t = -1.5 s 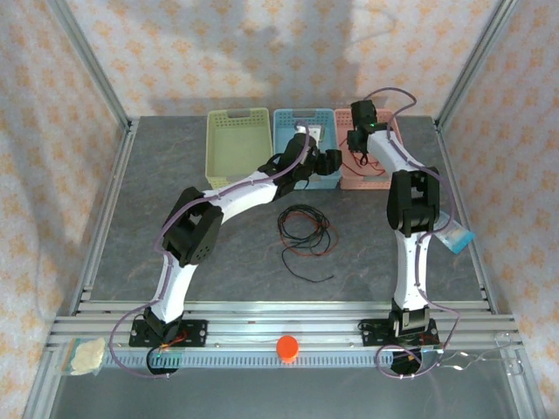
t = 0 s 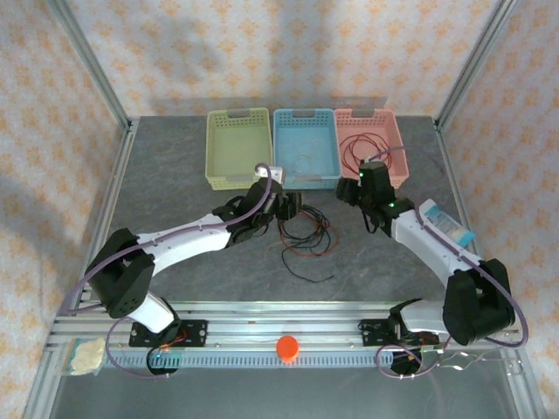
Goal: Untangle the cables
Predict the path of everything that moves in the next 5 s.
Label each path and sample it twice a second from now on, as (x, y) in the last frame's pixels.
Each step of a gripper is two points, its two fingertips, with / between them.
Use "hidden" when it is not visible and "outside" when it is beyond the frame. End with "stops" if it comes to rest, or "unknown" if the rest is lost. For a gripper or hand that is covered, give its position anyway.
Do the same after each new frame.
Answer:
black cable: (304, 226) (304, 226) (305, 225) (305, 224) (311, 221) (320, 211) (331, 199) (339, 189) (336, 187) (332, 186) (328, 184)
robot's left gripper: (277, 193)/(297, 195) (281, 228)/(300, 232) (282, 228)/(301, 231) (280, 222)/(299, 223) (279, 214)/(303, 216) (282, 211)/(306, 214) (280, 214)/(304, 217) (277, 219)/(300, 222) (275, 219)/(298, 222) (270, 200)/(294, 205) (305, 175)/(324, 185)
robot's right gripper: (343, 185)/(359, 189) (329, 218)/(343, 225) (321, 226)/(332, 232) (328, 218)/(328, 218) (331, 209)/(331, 209) (333, 195)/(333, 195) (344, 170)/(344, 170) (379, 142)/(379, 142) (401, 133)/(401, 133) (379, 144)/(379, 144) (346, 148)/(346, 148)

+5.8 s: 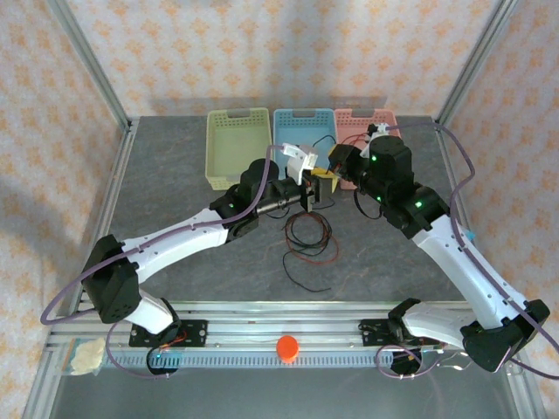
black cable: (317, 180) (300, 170) (278, 153) (249, 126) (237, 124) (234, 131) (235, 144) (240, 153) stops
robot's left gripper: (332, 174)/(336, 177) (328, 171)/(328, 171) (291, 128)/(291, 128) (256, 89)/(256, 89) (247, 69)/(247, 69) (250, 85)/(250, 85) (247, 111)/(248, 111) (226, 142)/(247, 139) (230, 163)/(252, 160) (264, 198)/(280, 199) (278, 241)/(293, 245)
robot's right gripper: (333, 150)/(333, 150) (334, 146)/(342, 150) (337, 147)/(355, 148) (311, 146)/(329, 147) (302, 141)/(320, 142) (287, 141)/(303, 142) (288, 150)/(304, 152) (292, 156)/(307, 158) (310, 182)/(327, 185) (322, 209)/(336, 210) (319, 227)/(333, 229)

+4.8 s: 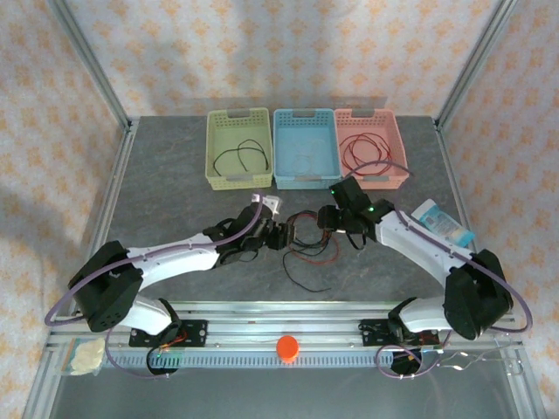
black cable: (307, 251) (307, 251) (307, 251) (306, 252) (308, 235) (311, 206) (314, 177) (307, 164) (288, 155) (260, 138) (241, 128)
black cable: (308, 229) (308, 229) (308, 229) (308, 229) (310, 225) (314, 220) (317, 214) (320, 210) stops
robot's left gripper: (276, 226)/(292, 229) (280, 253)/(293, 256) (277, 260)/(291, 262) (282, 258)/(288, 260) (292, 230)/(292, 230) (293, 198)/(293, 198) (292, 165)/(292, 165) (286, 146)/(287, 146) (268, 133)/(268, 133) (232, 118)/(232, 118) (213, 109)/(213, 109)
robot's right gripper: (323, 219)/(338, 221) (317, 232)/(331, 234) (317, 231)/(331, 233) (318, 229)/(331, 231) (320, 214)/(335, 217) (312, 202)/(331, 202) (301, 193)/(320, 191) (325, 185)/(344, 188) (339, 185)/(357, 192) (321, 182)/(339, 185) (300, 155)/(318, 158)

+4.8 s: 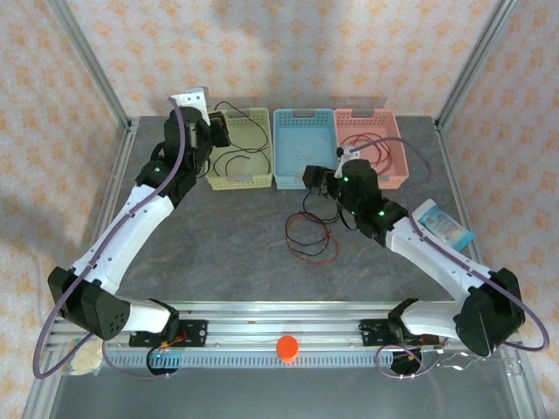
black cable: (244, 130) (236, 124) (241, 130) (247, 136) (245, 146) (243, 155) stops
robot's left gripper: (217, 113)/(217, 113) (210, 108)/(210, 108) (217, 111)/(218, 111) (229, 113)/(229, 113) (219, 129)/(238, 123) (221, 134)/(246, 129) (226, 170)/(250, 168) (257, 208)/(277, 208) (251, 214)/(268, 210) (248, 212)/(264, 207) (248, 212)/(264, 207)
robot's right gripper: (308, 169)/(326, 171) (288, 143)/(307, 146) (281, 142)/(299, 144) (278, 141)/(296, 143) (293, 162)/(312, 164) (310, 186)/(329, 188) (320, 207)/(340, 209) (320, 218)/(336, 220) (304, 205)/(318, 206) (295, 204)/(309, 204) (302, 205)/(308, 205)

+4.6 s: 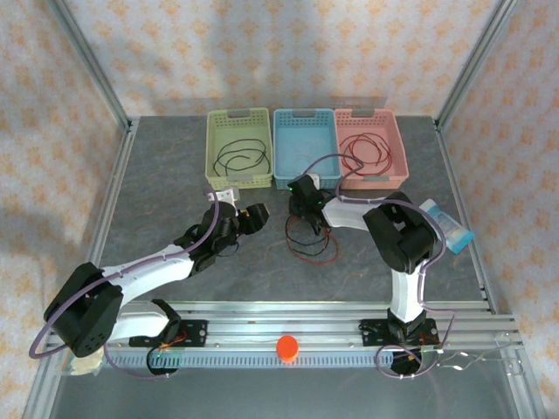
robot's left gripper: (248, 212)/(264, 207) (248, 212)/(264, 207) (246, 206)/(262, 201) (249, 190)/(267, 189) (261, 203)/(277, 204) (241, 210)/(254, 206) (244, 209)/(255, 205) (245, 203)/(258, 200) (263, 187)/(280, 189) (278, 190)/(296, 197) (291, 197)/(308, 205)
robot's right gripper: (296, 204)/(308, 204) (305, 208)/(310, 208) (312, 201)/(313, 201) (319, 190)/(320, 190) (313, 210)/(324, 210) (303, 222)/(316, 218) (304, 220)/(313, 216) (308, 205)/(309, 204) (318, 186)/(318, 186) (323, 158)/(323, 158) (321, 161)/(321, 161)

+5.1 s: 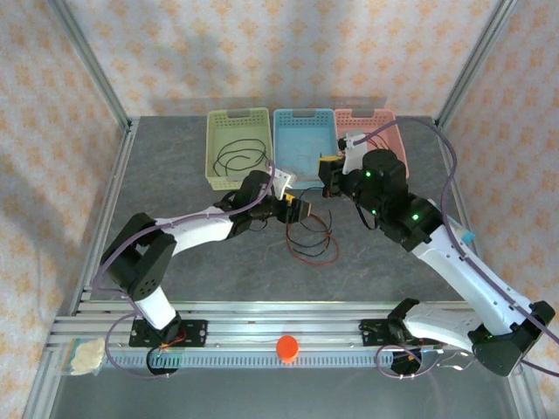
black cable: (314, 209) (309, 198) (304, 188) (275, 158) (239, 124) (239, 127) (238, 141) (236, 152) stops
robot's left gripper: (294, 199)/(309, 206) (303, 204)/(303, 204) (292, 187)/(292, 187) (260, 153)/(260, 153) (227, 117)/(227, 117) (231, 117)/(231, 117) (239, 134)/(240, 133) (224, 141)/(244, 134) (224, 151)/(248, 146) (253, 196)/(277, 197) (264, 224)/(287, 224)
robot's right gripper: (321, 161)/(321, 161) (323, 160)/(323, 160) (316, 165)/(329, 162) (306, 157)/(326, 155) (289, 133)/(307, 134) (273, 131)/(290, 133) (277, 140)/(295, 141) (283, 141)/(302, 142) (299, 162)/(322, 165) (321, 196)/(340, 199) (323, 221)/(343, 225)

